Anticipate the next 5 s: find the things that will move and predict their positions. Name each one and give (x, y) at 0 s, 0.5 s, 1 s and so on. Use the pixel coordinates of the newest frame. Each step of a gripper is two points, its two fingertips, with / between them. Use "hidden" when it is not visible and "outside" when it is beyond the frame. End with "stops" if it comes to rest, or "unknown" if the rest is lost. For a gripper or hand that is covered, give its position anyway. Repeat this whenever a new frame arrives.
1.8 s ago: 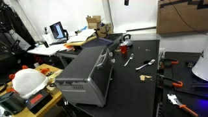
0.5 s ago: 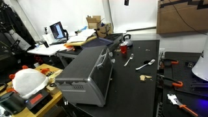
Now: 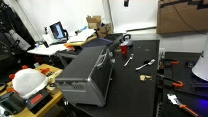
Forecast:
gripper: (126, 7)/(125, 6) (124, 11)/(123, 11) (123, 15)/(122, 15) (122, 20)/(122, 20) (123, 23)/(122, 24) (123, 27)/(123, 28) (123, 29)/(123, 30) (123, 31)/(123, 32) (122, 34)/(122, 36) (122, 38)/(121, 39) (122, 43)/(121, 43)

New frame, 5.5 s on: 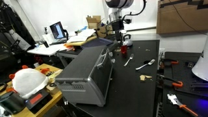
gripper: (121, 46)/(120, 47) (121, 45)/(120, 46) (122, 47)/(121, 48) (123, 50)/(121, 51) (121, 53)/(120, 54) (116, 56)/(115, 59) (113, 56)/(110, 59) (113, 55)/(111, 58) (115, 55)/(113, 58) stops

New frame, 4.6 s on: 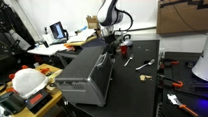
gripper: (115, 55)/(113, 58) (114, 56)/(112, 58) (113, 58)/(113, 58) (114, 58)/(114, 58) (114, 57)/(114, 58) (113, 55)/(113, 56) (113, 53)/(113, 55) (113, 53)/(114, 58) (115, 52)/(115, 62) (117, 55)/(116, 65) (117, 45)/(114, 53)

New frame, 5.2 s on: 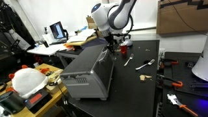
gripper: (116, 44)/(113, 52) (115, 47)/(113, 53) (115, 47)/(114, 51) (116, 47)/(116, 50) (117, 49)/(116, 52) (117, 50)/(116, 53) (116, 50)/(116, 54) (114, 51)/(114, 57) (114, 50)/(115, 56) (114, 51)/(116, 56) (114, 54)/(115, 55)

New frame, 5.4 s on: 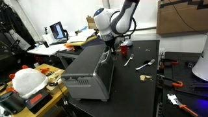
gripper: (114, 54)/(115, 55) (114, 53)/(114, 55) (115, 51)/(116, 56) (117, 50)/(118, 57) (117, 51)/(118, 55) (119, 50)/(119, 54) (120, 52)/(118, 55) (120, 54)/(117, 56) (120, 55)/(116, 57) (120, 55)/(116, 58) (119, 56)/(117, 58)

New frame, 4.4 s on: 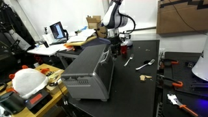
gripper: (120, 55)/(116, 58) (119, 56)/(117, 58) (118, 56)/(117, 58) (117, 56)/(117, 58) (117, 56)/(117, 58) (117, 57)/(117, 58) (118, 57)/(117, 59) (118, 59)/(118, 60) stops

